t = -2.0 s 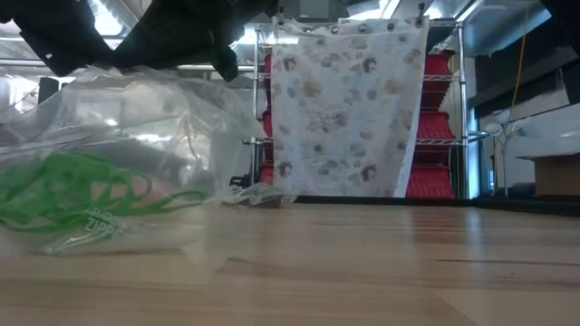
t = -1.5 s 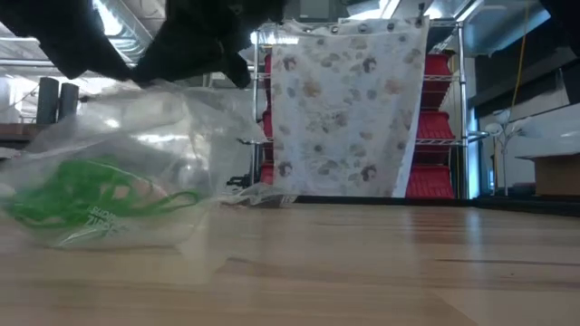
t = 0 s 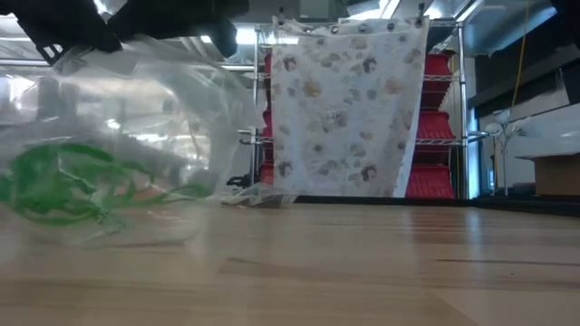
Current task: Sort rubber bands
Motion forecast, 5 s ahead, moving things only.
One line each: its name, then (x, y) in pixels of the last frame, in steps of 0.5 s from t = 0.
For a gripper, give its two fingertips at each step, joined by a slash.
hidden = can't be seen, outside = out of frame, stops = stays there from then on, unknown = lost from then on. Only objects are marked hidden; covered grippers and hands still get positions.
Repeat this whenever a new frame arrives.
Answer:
clear zipper bag of green rubber bands: (118, 149) (138, 174) (131, 168) (125, 163) (125, 163) (126, 163) (123, 182) (120, 201) (118, 212) (113, 214) (103, 216)
robot's left gripper: (119, 52)/(118, 51) (132, 26)/(132, 26) (137, 61)/(134, 48) (139, 63)/(136, 48) (139, 67)/(135, 53) (140, 66)/(136, 52) (141, 66)/(137, 52) (141, 66)/(137, 53) (118, 87)/(115, 75) (118, 87)/(114, 76) (129, 87)/(127, 75)
robot's right gripper: (116, 30)/(117, 31) (154, 71)/(154, 72) (150, 70)/(150, 71) (145, 66)/(146, 66) (144, 64)/(146, 66) (144, 64)/(146, 67) (144, 64)/(147, 68) (180, 86)/(189, 95) (187, 143)/(197, 157) (217, 171)/(226, 195) (202, 160)/(206, 180)

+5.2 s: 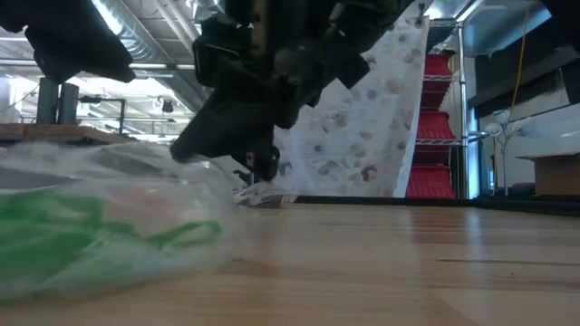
clear zipper bag of green rubber bands: (98, 217) (120, 197) (113, 198) (105, 202) (101, 205) (99, 206) (98, 207) (114, 207) (137, 207) (134, 208) (150, 209)
robot's left gripper: (133, 79)/(130, 66) (113, 86)/(108, 72) (110, 164)/(107, 159) (72, 206)/(64, 205) (70, 209)/(62, 208) (71, 209)/(63, 208) (68, 210)/(60, 209) (69, 209)/(60, 207) (44, 179)/(25, 170) (150, 204)/(143, 205) (132, 232)/(121, 235)
robot's right gripper: (180, 154)/(180, 156) (195, 168)/(195, 169) (188, 160)/(192, 166) (195, 172)/(199, 178) (190, 182)/(192, 179) (209, 225)/(210, 218) (219, 180)/(220, 175) (205, 218)/(207, 212) (235, 225)/(236, 217) (221, 217)/(223, 210) (253, 225)/(252, 216)

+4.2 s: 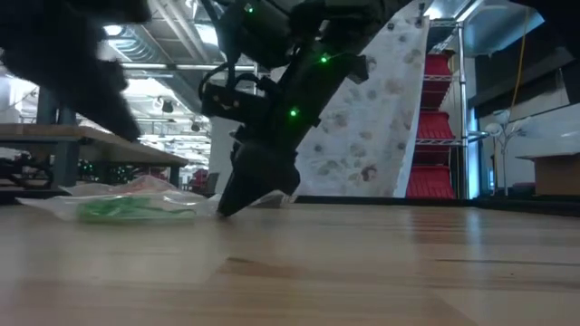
clear zipper bag of green rubber bands: (125, 207) (140, 208) (156, 209) (165, 210) (176, 213) (191, 216) (192, 216) (177, 218) (169, 219) stops
robot's left gripper: (135, 139)/(128, 133) (139, 231)/(129, 234) (129, 231)/(118, 233) (140, 114)/(136, 110) (115, 165)/(115, 162) (129, 134)/(129, 128) (173, 164)/(173, 163) (134, 215)/(133, 214) (112, 187)/(107, 174) (133, 118)/(133, 109) (115, 196)/(123, 185)
robot's right gripper: (223, 218)/(225, 211) (227, 219)/(228, 212) (259, 225)/(257, 217) (215, 167)/(222, 168) (204, 214)/(211, 214) (197, 189)/(201, 187) (227, 208)/(229, 204) (256, 221)/(256, 216) (252, 212)/(254, 208) (238, 162)/(241, 163) (221, 192)/(225, 190)

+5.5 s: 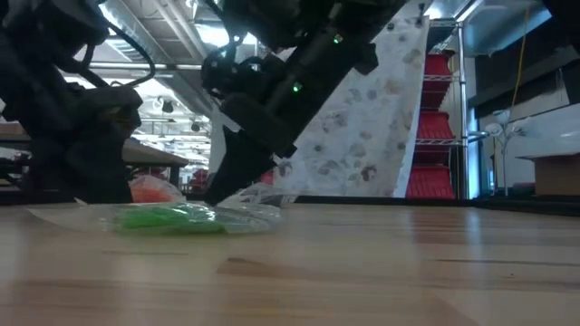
clear zipper bag of green rubber bands: (163, 218) (150, 215) (145, 210) (152, 207) (176, 193) (194, 179) (199, 179) (205, 178) (187, 181) (182, 187) (194, 194)
robot's left gripper: (118, 219)/(126, 213) (131, 214)/(138, 207) (142, 184)/(146, 173) (128, 183)/(128, 182) (129, 150)/(129, 150) (149, 118)/(149, 118) (151, 117)/(151, 117) (157, 112)/(157, 112) (154, 114)/(154, 114) (150, 118)/(150, 118) (157, 116)/(157, 116)
robot's right gripper: (210, 200)/(215, 198) (200, 223)/(205, 220) (199, 223)/(204, 219) (197, 220)/(202, 216) (184, 110)/(189, 113) (163, 82)/(172, 92) (164, 102)/(169, 106) (165, 105)/(168, 108) (176, 118)/(177, 119) (227, 165)/(227, 165) (289, 198)/(288, 198)

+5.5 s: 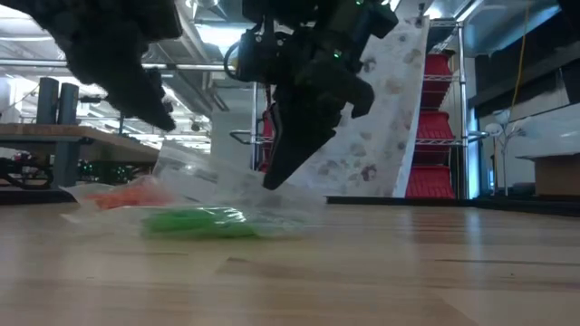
clear zipper bag of green rubber bands: (207, 201) (228, 204) (249, 208) (250, 203) (246, 197) (237, 193) (224, 188) (212, 184) (200, 179) (223, 196) (252, 215)
robot's left gripper: (173, 128)/(167, 119) (189, 167)/(185, 161) (171, 180)/(171, 180) (184, 170)/(182, 169) (184, 156)/(179, 149) (178, 134)/(175, 125) (189, 137)/(190, 125) (205, 136)/(205, 135) (198, 135)/(198, 135) (200, 125)/(202, 122) (166, 97)/(160, 79)
robot's right gripper: (269, 187)/(269, 187) (267, 186)/(267, 186) (284, 194)/(284, 193) (294, 197)/(293, 197) (289, 167)/(289, 167) (281, 164)/(281, 164) (267, 157)/(266, 157) (256, 150)/(256, 150) (277, 160)/(277, 161) (305, 173)/(305, 173) (317, 124)/(318, 130)

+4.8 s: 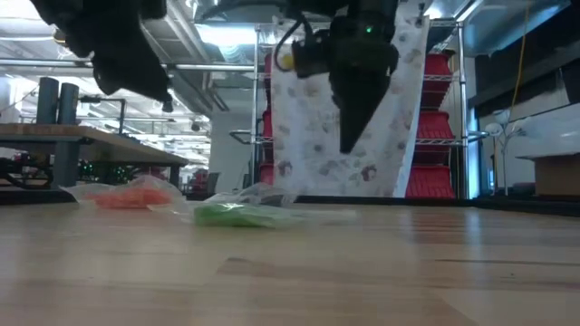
robot's left gripper: (169, 104)/(169, 92) (159, 85)/(149, 64) (168, 2)/(167, 1) (143, 24)/(143, 24) (136, 39)/(136, 38) (129, 47)/(129, 47) (130, 48)/(129, 47) (135, 60)/(135, 60) (139, 63)/(139, 63) stops
robot's right gripper: (345, 157)/(345, 158) (252, 99)/(254, 110) (302, 16)/(300, 23) (371, 8)/(371, 9) (412, 17)/(411, 18) (445, 44)/(444, 45) (454, 82)/(453, 83) (456, 75)/(456, 76) (464, 73)/(463, 74) stops

